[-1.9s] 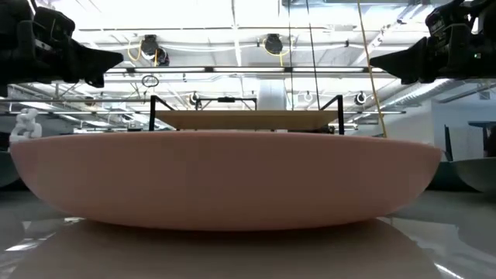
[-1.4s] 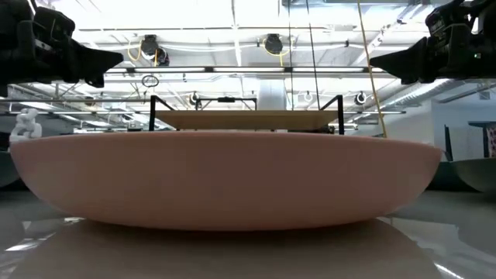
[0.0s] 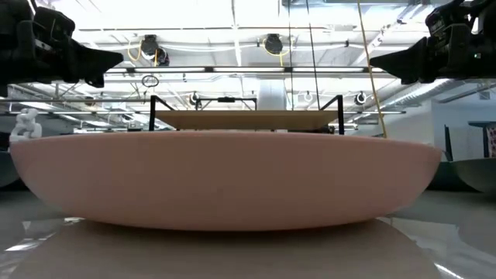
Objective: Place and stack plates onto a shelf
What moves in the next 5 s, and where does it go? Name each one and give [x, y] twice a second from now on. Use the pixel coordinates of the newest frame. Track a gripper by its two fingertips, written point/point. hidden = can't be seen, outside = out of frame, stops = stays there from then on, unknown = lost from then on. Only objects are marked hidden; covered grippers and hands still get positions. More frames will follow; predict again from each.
robot's right gripper: [371, 71]/[371, 71] [371, 70]/[371, 70] [371, 64]/[371, 64] [369, 50]/[369, 50] [359, 81]/[359, 81] [355, 84]/[355, 84] [359, 103]/[359, 103] [355, 95]/[357, 95] [362, 96]/[365, 96] [367, 107]/[370, 107] [368, 131]/[372, 130]

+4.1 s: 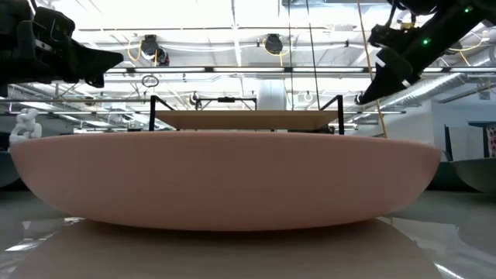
purple plate: hidden hidden hidden hidden hidden hidden hidden [372, 125] [341, 109] [303, 89] [283, 93]
robot's right gripper: [364, 99]/[366, 99] [368, 112]/[371, 112] [368, 135]/[371, 133] [370, 155]/[373, 153] [371, 164]/[374, 162] [375, 172]/[378, 170] [375, 167]/[376, 167] [355, 119]/[355, 119] [328, 75]/[328, 75] [292, 68]/[292, 68] [274, 90]/[274, 90]

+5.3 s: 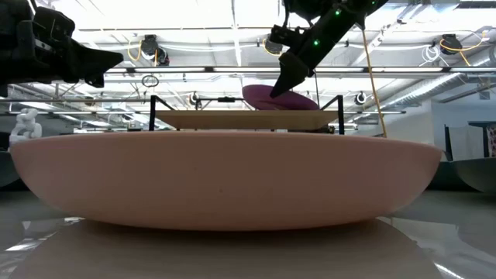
robot's left gripper: [123, 58]/[123, 58] [123, 58]/[123, 58] [123, 58]/[123, 58] [123, 58]/[123, 58] [123, 58]/[123, 58] [123, 53]/[123, 52] [127, 47]/[127, 47] [138, 98]/[138, 98] [136, 116]/[139, 114] [122, 151]/[125, 151] [114, 173]/[117, 174]
robot's right gripper: [275, 94]/[275, 94] [275, 94]/[275, 94] [274, 94]/[276, 93] [274, 46]/[275, 47] [297, 9]/[296, 14] [319, 4]/[316, 11] [344, 8]/[342, 14] [343, 12]/[341, 17] [343, 16]/[341, 21] stops

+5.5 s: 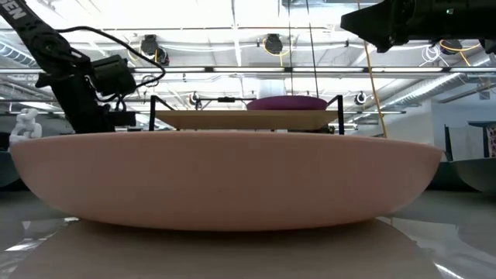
magenta plate: hidden hidden [171, 77] [241, 65] [275, 81] [284, 95] [288, 99] stops
robot's left gripper: [117, 175]/[118, 176] [144, 124]/[144, 124] [186, 57]/[186, 57] [259, 51]/[259, 51] [283, 73]/[284, 74] [289, 67]/[290, 68] [289, 64]/[290, 65] [264, 29]/[268, 26] [223, 14]/[226, 6] [199, 26]/[201, 17] [199, 36]/[203, 28]
robot's right gripper: [343, 17]/[341, 22] [343, 17]/[341, 22] [344, 32]/[346, 36] [355, 20]/[355, 25] [356, 19]/[356, 24] [356, 19]/[356, 24] [356, 20]/[356, 25] [356, 23]/[356, 27] stops

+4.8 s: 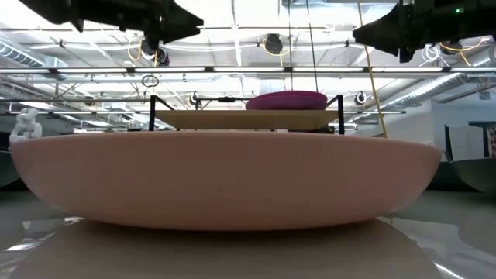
grey-green plate: [479, 175] [479, 175] [479, 175] [479, 175] [479, 175] [479, 175] [479, 175] [479, 175] [477, 174] [473, 172] [470, 170]
robot's right gripper: [355, 31]/[356, 36] [349, 22]/[349, 27] [347, 50]/[347, 54] [375, 103]/[373, 107] [389, 138]/[387, 140] [390, 157]/[389, 157] [378, 145]/[378, 147] [375, 143]/[376, 146] [380, 153]/[382, 155] [381, 158]/[383, 161] [386, 162]/[386, 162]

